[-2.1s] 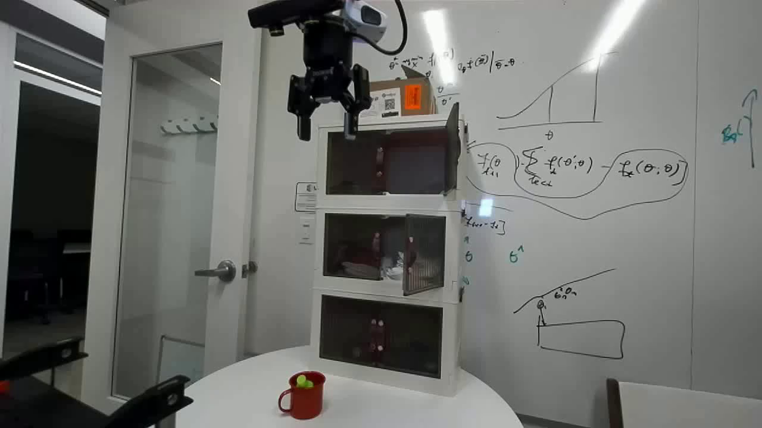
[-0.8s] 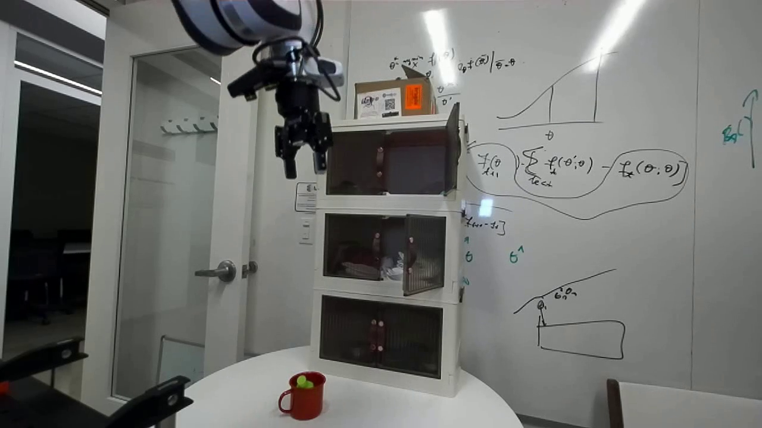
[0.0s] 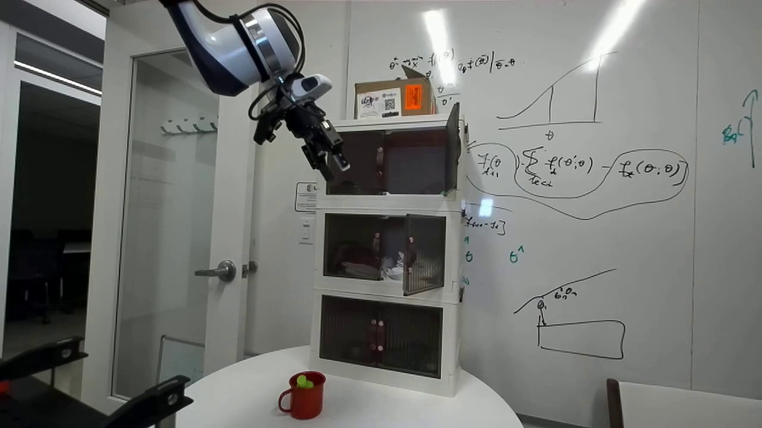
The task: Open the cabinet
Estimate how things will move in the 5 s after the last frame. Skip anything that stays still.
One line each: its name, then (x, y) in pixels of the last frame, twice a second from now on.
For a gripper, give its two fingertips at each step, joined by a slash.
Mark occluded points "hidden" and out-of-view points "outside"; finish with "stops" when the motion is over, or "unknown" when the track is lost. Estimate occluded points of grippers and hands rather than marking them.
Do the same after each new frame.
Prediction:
gripper: (346, 171)/(332, 181) (351, 168)/(345, 182) (326, 235)/(320, 243) (326, 251)/(321, 256) (324, 257)/(321, 261) (338, 245)/(334, 248) (362, 239)/(358, 241) (371, 245)/(365, 246) (373, 244)/(366, 245) (378, 244)/(371, 246) (382, 249)/(375, 251)

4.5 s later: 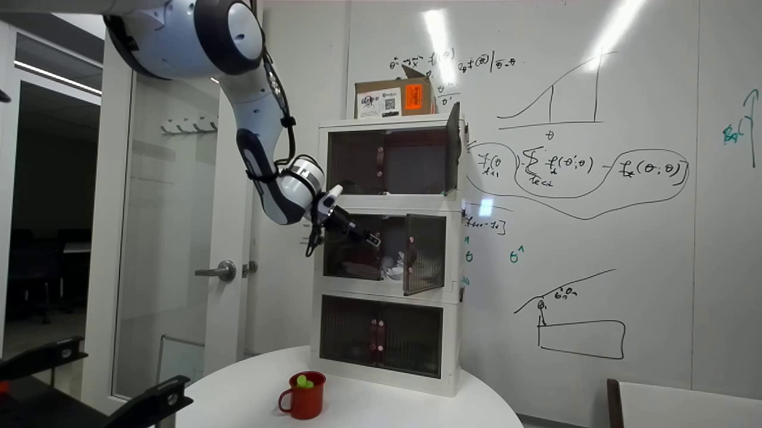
gripper: (378, 244)/(371, 246) (382, 249)/(375, 251) (381, 250)/(376, 251) (375, 252)/(374, 252) (368, 254)/(368, 254) (354, 268)/(354, 268) (346, 273)/(341, 274) (338, 239)/(325, 246) (343, 209)/(324, 221) (353, 198)/(328, 208) (352, 199)/(327, 207)

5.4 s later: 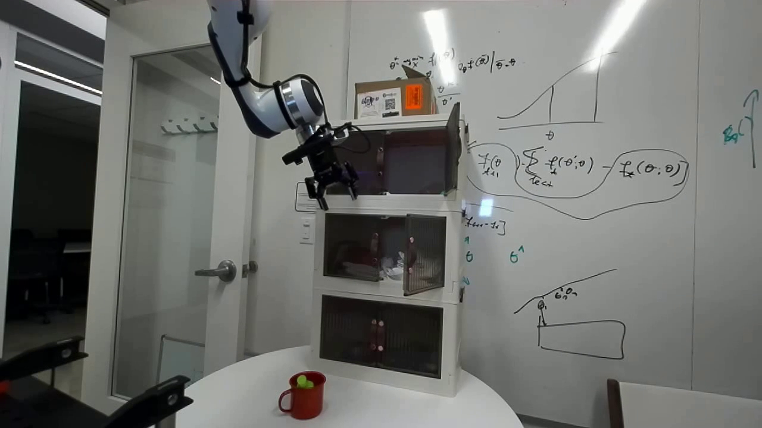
dark translucent cabinet door: (352, 246) (352, 246) (352, 246) (352, 246) (352, 246) (352, 246) (350, 247) (342, 248) (328, 248) (314, 248) (304, 246)
gripper: (355, 200)/(329, 210) (370, 203)/(342, 213) (385, 210)/(359, 221) (387, 215)/(361, 224) (382, 220)/(356, 230) (383, 220)/(357, 230) (379, 221)/(352, 229) (361, 227)/(330, 229) (335, 225)/(302, 224) (318, 202)/(285, 202) (338, 182)/(309, 187)

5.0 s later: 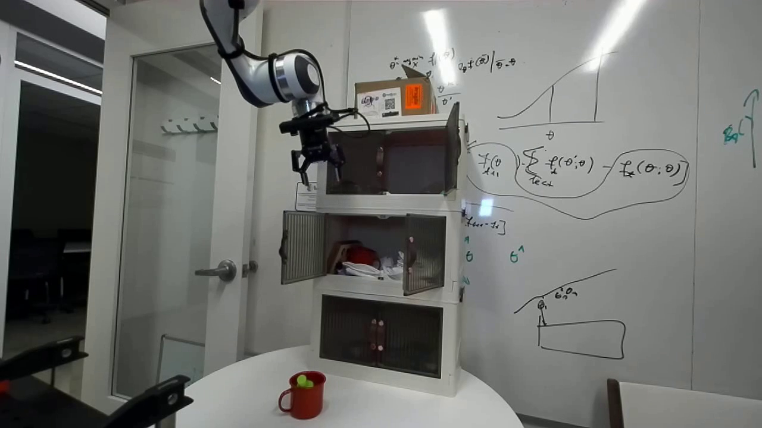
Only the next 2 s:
gripper: (338, 182)/(309, 187) (373, 177)/(343, 182) (371, 187)/(339, 189) (359, 205)/(323, 208) (358, 203)/(321, 207)

